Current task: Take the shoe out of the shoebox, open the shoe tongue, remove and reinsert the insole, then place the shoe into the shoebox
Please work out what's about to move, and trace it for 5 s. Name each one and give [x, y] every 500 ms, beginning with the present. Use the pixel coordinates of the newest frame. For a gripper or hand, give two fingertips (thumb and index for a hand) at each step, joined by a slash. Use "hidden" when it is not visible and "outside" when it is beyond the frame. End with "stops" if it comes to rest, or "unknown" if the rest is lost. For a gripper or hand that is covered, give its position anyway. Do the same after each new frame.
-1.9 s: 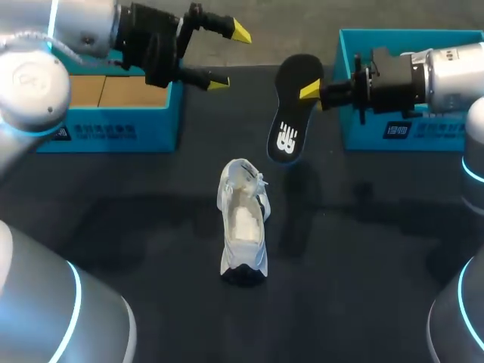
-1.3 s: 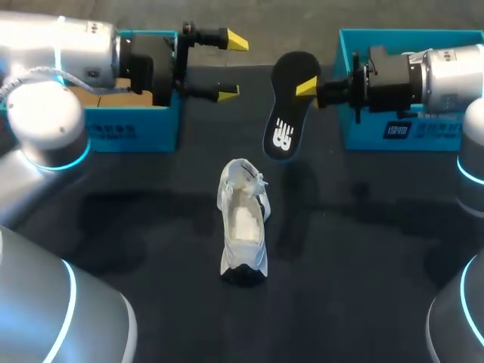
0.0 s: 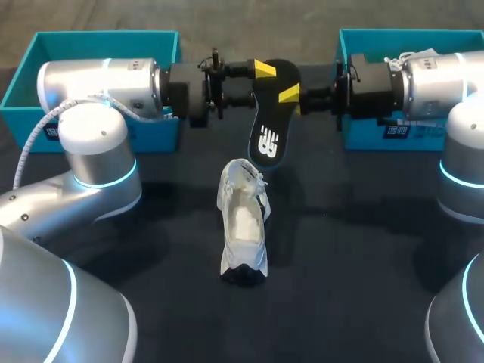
black and blue insole: [273, 113] [271, 113] [270, 114] [268, 116] [264, 116] [262, 116] [257, 119] [245, 125] [238, 139] [232, 157] [227, 182]
robot's left gripper: [275, 73]/[275, 92] [277, 81]/[276, 93] [278, 87]/[278, 89] [276, 90]/[276, 93] [268, 89]/[268, 91] [268, 89]/[268, 92] [271, 99]/[271, 102] [262, 111]/[262, 114] [258, 133]/[258, 136] [250, 154]/[250, 158] [242, 182]/[242, 185]
robot's right gripper: [279, 100]/[279, 101] [276, 99]/[276, 100] [276, 99]/[276, 101] [279, 93]/[282, 112] [305, 100]/[312, 135] [313, 103]/[320, 138] [315, 103]/[322, 139] [311, 124]/[321, 162] [307, 150]/[319, 188] [299, 173]/[312, 211] [294, 196]/[307, 234]

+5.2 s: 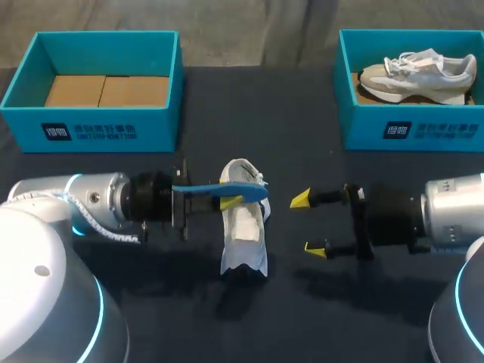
black and blue insole: [225, 193] [225, 200] [226, 207] [226, 212] [226, 212] [226, 212] [223, 212] [214, 212] [205, 212] stops
robot's left gripper: [243, 192]/[243, 195] [244, 208]/[245, 212] [243, 209]/[244, 212] [243, 209]/[243, 212] [243, 209]/[243, 212] [243, 209]/[243, 212] [243, 209]/[243, 212] [231, 212]/[231, 215] [222, 212]/[222, 215] stops
robot's right gripper: [292, 207]/[305, 245] [288, 215]/[302, 251] [285, 212]/[299, 249] [285, 212]/[300, 249] [277, 216]/[294, 247] [266, 216]/[283, 244] [264, 220]/[281, 247] stops

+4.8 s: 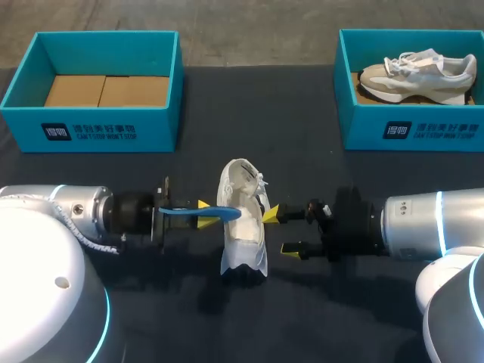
black and blue insole: [203, 213] [201, 214] [203, 213] [208, 210] [216, 208] [224, 208] [229, 211] [232, 214] [233, 217] [234, 219] [235, 222]
robot's left gripper: [218, 213]/[218, 216] [218, 214]/[217, 217] [217, 213]/[217, 216] [222, 210]/[222, 212] [233, 207]/[233, 210] [239, 209]/[239, 211] [241, 212]/[241, 215] [240, 215]/[240, 217] [241, 215]/[241, 218] [242, 213]/[242, 215] [246, 205]/[244, 222]
robot's right gripper: [264, 220]/[281, 247] [264, 220]/[281, 247] [264, 220]/[281, 247] [260, 229]/[281, 248] [254, 231]/[277, 248] stops

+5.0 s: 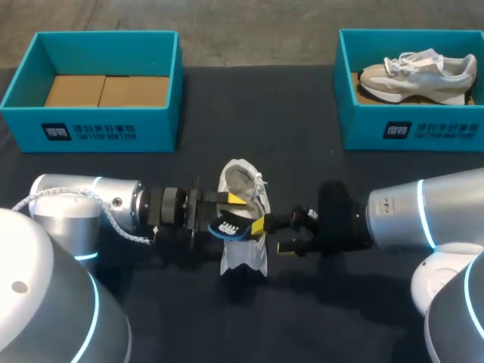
black and blue insole: [235, 222] [235, 221] [236, 220] [237, 218] [239, 216] [241, 215] [242, 215] stops
robot's left gripper: [246, 205]/[244, 222] [240, 211]/[239, 227] [238, 223]/[238, 226] [240, 222]/[240, 225] [240, 220]/[240, 223] [243, 219]/[243, 221] [243, 219]/[243, 221] [244, 212]/[244, 226] [242, 202]/[241, 232] [237, 223]/[237, 226] [240, 219]/[240, 221]
robot's right gripper: [253, 231]/[277, 248] [253, 231]/[277, 248] [253, 231]/[277, 248] [253, 231]/[277, 248] [254, 232]/[278, 247] [262, 228]/[288, 241] [264, 231]/[291, 242] stops

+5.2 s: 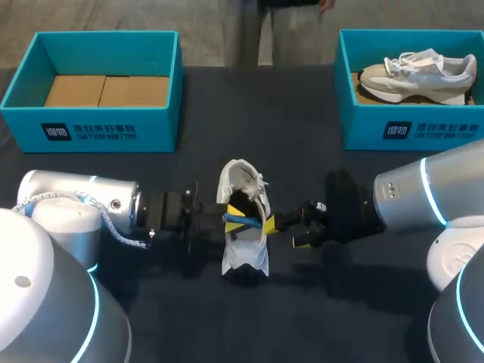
hand on the left: outside [193, 14]/[190, 20] [262, 30]/[259, 37] [268, 41]/[264, 47] [257, 51]/[254, 57] [247, 61]/[243, 66] [246, 62]/[241, 66] stops
hand on the right: [321, 9]/[325, 11] [330, 6]/[333, 9] [385, 26]/[390, 31] [387, 29]/[392, 35] [375, 28]/[381, 34] [364, 26]/[369, 33] [363, 27]/[368, 33] [363, 27]/[368, 33] [363, 27]/[368, 33] [360, 27]/[366, 32] [360, 24]/[366, 29]
robot's left gripper: [244, 217]/[243, 223] [241, 219]/[240, 229] [240, 224]/[239, 227] [242, 221]/[242, 224] [245, 215]/[242, 230] [239, 226]/[238, 228] [243, 221]/[242, 224] [244, 212]/[240, 232] [239, 230]/[238, 231] [241, 223]/[240, 225] [242, 218]/[239, 233]

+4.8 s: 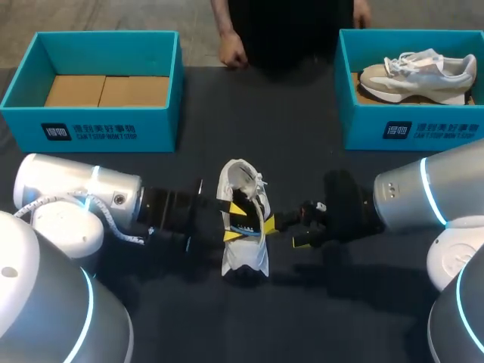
hand on the left: [245, 63]/[238, 67] [243, 59]/[238, 64] [269, 23]/[265, 29] [275, 6]/[271, 11] outside outside outside outside outside outside outside
hand on the right: [357, 26]/[363, 31] [365, 22]/[370, 27] [391, 26]/[396, 32] [396, 27]/[401, 33] [346, 22]/[349, 29] [285, 11]/[290, 15] outside outside outside outside outside
robot's left gripper: [244, 216]/[241, 232] [239, 231]/[239, 233] [245, 227]/[243, 233] [241, 205]/[233, 240] [233, 215]/[230, 223] [240, 210]/[240, 211] [244, 207]/[244, 207] [246, 205]/[245, 205] [247, 205]/[246, 205] [240, 208]/[240, 208] [245, 212]/[244, 212]
robot's right gripper: [266, 231]/[292, 242] [266, 231]/[292, 242] [266, 231]/[292, 242] [266, 231]/[292, 242] [275, 229]/[302, 240] [295, 224]/[324, 234] [320, 212]/[350, 224] [333, 211]/[361, 223] [349, 206]/[375, 219] stops

